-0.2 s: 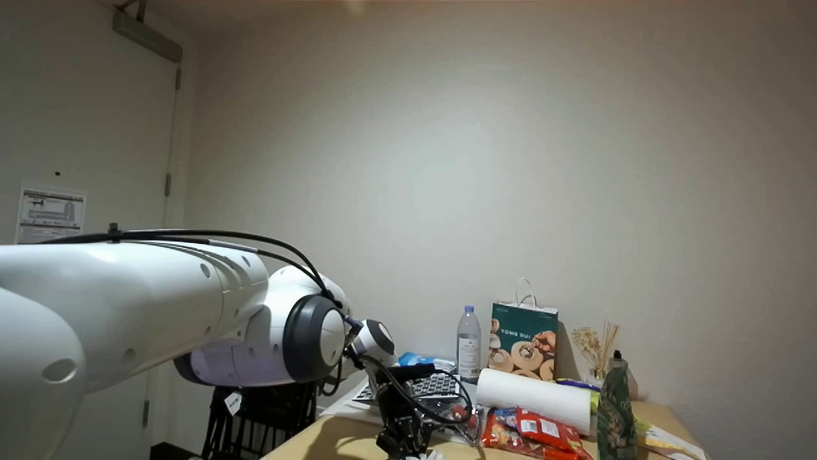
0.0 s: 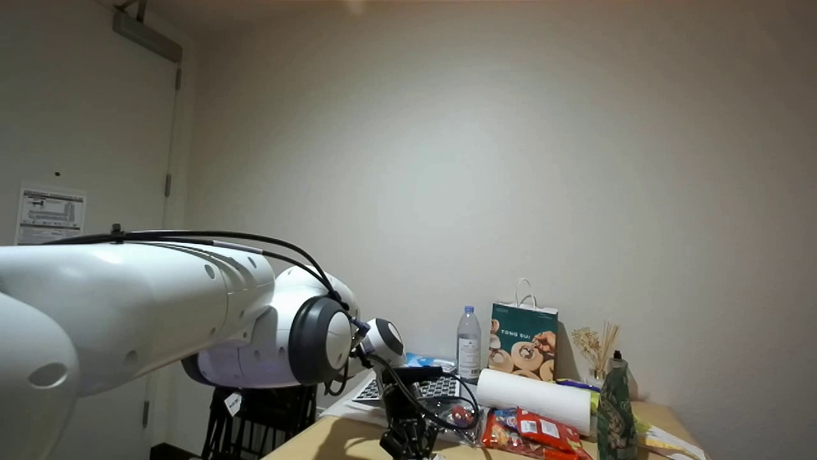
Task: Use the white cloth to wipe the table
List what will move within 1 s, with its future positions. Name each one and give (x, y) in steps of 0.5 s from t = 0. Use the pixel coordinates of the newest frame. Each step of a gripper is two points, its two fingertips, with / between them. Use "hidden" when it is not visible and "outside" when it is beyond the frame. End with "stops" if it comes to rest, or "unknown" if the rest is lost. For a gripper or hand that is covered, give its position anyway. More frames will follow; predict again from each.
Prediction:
white cloth: (429, 459) (410, 455) (410, 455)
gripper: outside (422, 456)/outside (401, 388)/(373, 406)

